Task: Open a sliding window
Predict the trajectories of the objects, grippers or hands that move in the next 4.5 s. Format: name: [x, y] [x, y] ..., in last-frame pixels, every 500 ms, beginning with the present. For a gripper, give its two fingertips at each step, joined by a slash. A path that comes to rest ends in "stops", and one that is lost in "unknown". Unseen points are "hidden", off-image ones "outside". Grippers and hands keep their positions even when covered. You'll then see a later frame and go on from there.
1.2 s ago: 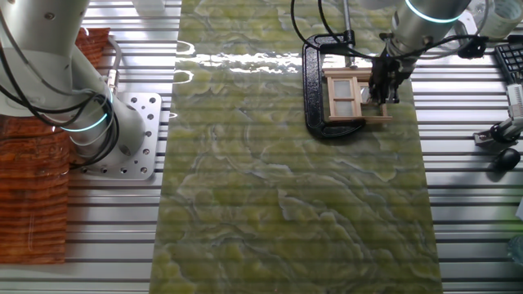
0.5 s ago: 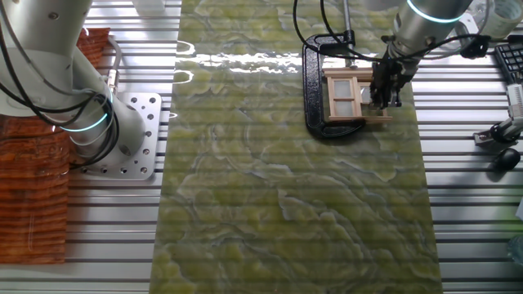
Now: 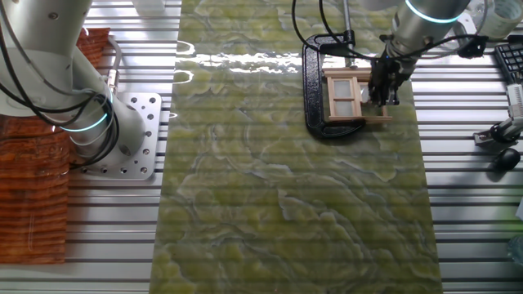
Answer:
gripper: [371, 106]/[371, 106] [370, 104]/[370, 104] [370, 100]/[370, 100] [371, 100]/[371, 100] [375, 99]/[375, 99] [378, 97]/[378, 97] stops

